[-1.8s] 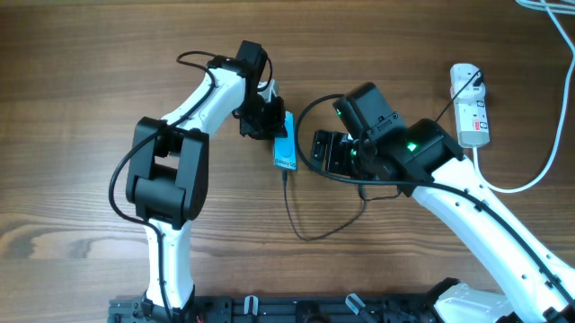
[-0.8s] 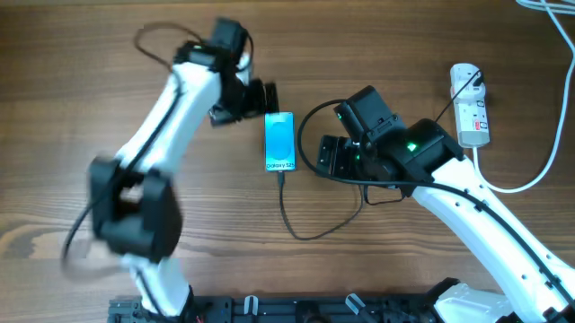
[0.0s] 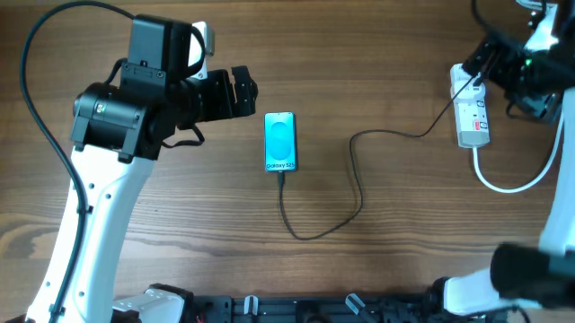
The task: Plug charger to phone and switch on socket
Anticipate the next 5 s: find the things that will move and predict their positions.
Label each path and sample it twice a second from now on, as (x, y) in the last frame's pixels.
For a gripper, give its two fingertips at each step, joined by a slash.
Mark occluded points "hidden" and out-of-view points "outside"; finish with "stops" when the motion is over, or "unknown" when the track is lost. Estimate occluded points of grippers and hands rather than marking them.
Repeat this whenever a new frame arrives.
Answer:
robot's right gripper: (466, 65)/(510, 94) (498, 70)/(541, 96) (532, 82)/(562, 119) (505, 101)/(534, 134) (499, 97)/(526, 130) (497, 98)/(525, 129) (488, 104)/(515, 134) (483, 102)/(510, 132) (481, 103)/(508, 133) (479, 105)/(506, 135) (485, 116)/(514, 148)

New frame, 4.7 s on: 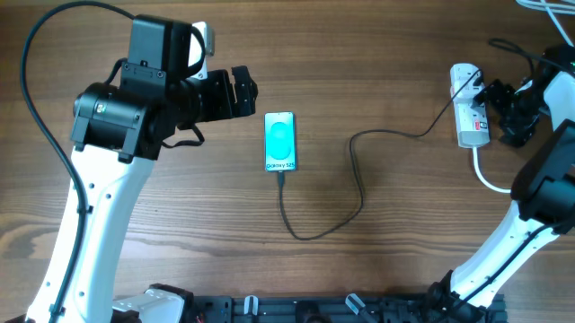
robot's right gripper: (472, 109)/(500, 139) (507, 101)/(538, 136) (540, 97)/outside (484, 154)/(520, 192) (478, 150)/(512, 188) (451, 126)/(503, 137) (424, 161)/(473, 155) (421, 159)/(469, 151) (406, 165)/(455, 159) stops

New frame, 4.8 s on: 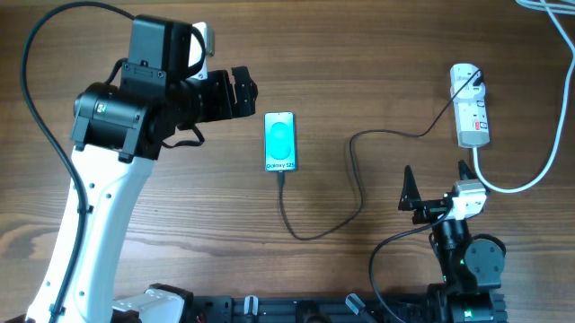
robot's left gripper: (204, 97)/(255, 90) (204, 97)/(255, 90) (202, 97)/(253, 90) (169, 118)/(225, 113) (126, 194)/(182, 182) (147, 177)/(200, 179) (163, 163)/(211, 172) (157, 159)/(206, 168) (158, 161)/(203, 165) (162, 170)/(208, 173) (150, 171)/(199, 172)

